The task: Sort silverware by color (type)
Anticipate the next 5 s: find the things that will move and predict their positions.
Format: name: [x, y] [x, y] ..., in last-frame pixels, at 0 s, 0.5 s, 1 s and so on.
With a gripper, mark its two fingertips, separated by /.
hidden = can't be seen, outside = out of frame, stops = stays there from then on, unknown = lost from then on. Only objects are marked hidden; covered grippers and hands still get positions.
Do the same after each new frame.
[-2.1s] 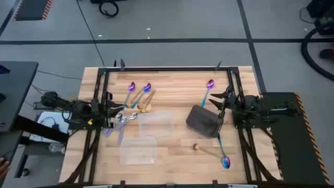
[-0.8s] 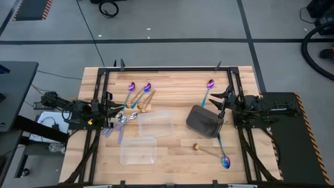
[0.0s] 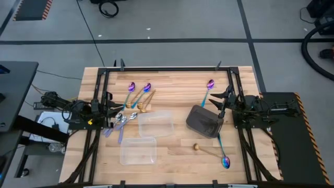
robot's left gripper: [123, 105]/[123, 107] [123, 105]/[123, 107] [118, 101]/[119, 104] [118, 94]/[119, 96] [124, 92]/[125, 94] [124, 91]/[124, 93] [120, 83]/[121, 85] [122, 84]/[123, 86] [125, 86]/[127, 88] stops
robot's right gripper: [208, 99]/[210, 94] [208, 99]/[210, 94] [216, 88]/[218, 84] [216, 89]/[217, 86] [209, 90]/[211, 88] [202, 89]/[203, 86] [195, 89]/[197, 86] [204, 89]/[206, 86] [207, 90]/[211, 88] [205, 91]/[209, 89] [205, 92]/[208, 92]

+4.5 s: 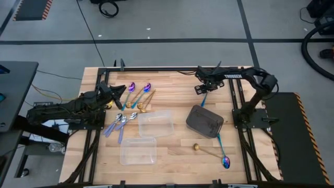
iridescent spoon: [208, 92] [207, 93] [207, 94] [206, 95] [205, 100] [204, 104] [205, 114] [207, 123] stops
robot's left gripper: [125, 85]/[126, 87] [125, 86]/[127, 87] [125, 86]/[126, 87] [125, 86]/[127, 88] [125, 86]/[127, 88] [125, 86]/[127, 88] [128, 90]/[129, 92] [132, 108]/[132, 109] [133, 110]/[133, 112] stops
robot's right gripper: [205, 91]/[209, 89] [205, 92]/[208, 92] [205, 93]/[205, 93] [204, 93]/[204, 93] [203, 89]/[203, 89] [202, 100]/[202, 100] [204, 113]/[204, 113] [204, 118]/[204, 118] stops

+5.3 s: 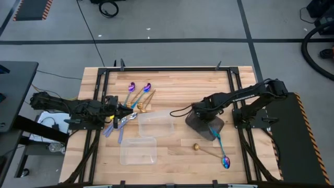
iridescent spoon: [208, 124] [207, 120] [204, 113] [203, 114] [202, 116] [201, 116] [201, 115] [201, 113] stops
dark gray plastic container: [205, 123] [202, 118] [202, 114] [202, 115] [202, 116] [202, 116] [203, 115] [203, 113] stops
robot's right gripper: [205, 122]/[206, 122] [206, 118]/[206, 118] [202, 110]/[203, 109] [200, 113]/[201, 113] [200, 115]/[201, 115] [199, 114]/[202, 114] [204, 112]/[207, 110] [201, 107]/[203, 105] [199, 121]/[201, 119] [211, 145]/[210, 141] [222, 146]/[219, 144]

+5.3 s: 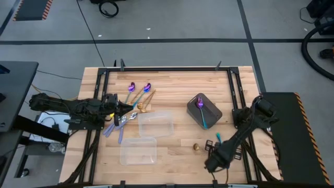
iridescent spoon: [223, 153] [223, 153] [223, 153] [223, 153] [222, 153] [220, 151] hidden [198, 134] [200, 119] [202, 108] [202, 110]
robot's right gripper: [227, 150]/[223, 149] [227, 153]/[223, 152] [227, 154]/[223, 154] [225, 156]/[224, 156] [222, 155]/[222, 155] [220, 153]/[220, 153] [210, 157]/[210, 157] [195, 135]/[195, 135] [191, 110]/[192, 110] [200, 105]/[200, 105] [201, 106]/[201, 106]

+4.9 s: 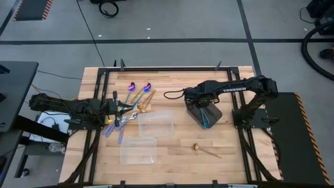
robot's left gripper: [133, 106]/[133, 109] [133, 107]/[133, 109] [133, 107]/[133, 109] [133, 107]/[133, 109] [133, 107]/[133, 109] [132, 109]/[132, 111] [128, 111]/[129, 112] [123, 116]/[124, 118] [120, 125]/[121, 127] [116, 123]/[119, 128] [117, 125]/[119, 129]
robot's right gripper: [200, 106]/[200, 106] [203, 108]/[203, 108] [200, 109]/[204, 109] [197, 102]/[202, 101] [183, 102]/[187, 99] [166, 117]/[168, 112] [155, 130]/[157, 125] [155, 133]/[155, 127] [156, 142]/[155, 137] stops

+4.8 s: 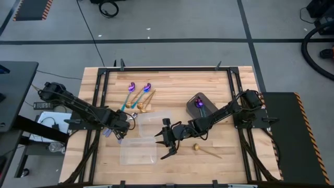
silver spoon with lavender handle: [126, 121] [126, 122] [128, 119] [138, 116] [151, 118] [156, 122] stops
robot's left gripper: [117, 124]/[120, 129] [118, 126]/[120, 130] [116, 125]/[118, 127] [132, 120]/[133, 122] [143, 120]/[143, 123] [146, 117]/[145, 120] [147, 118]/[146, 120] [148, 115]/[147, 122] [138, 117]/[139, 123] [125, 119]/[127, 125] [115, 123]/[118, 127]
robot's right gripper: [156, 143]/[155, 137] [156, 143]/[155, 137] [157, 143]/[156, 137] [162, 142]/[161, 136] [165, 144]/[164, 139] [168, 144]/[168, 138] [170, 144]/[170, 139] [170, 144]/[170, 138] [166, 144]/[166, 138] [160, 136]/[160, 130] [158, 136]/[157, 130]

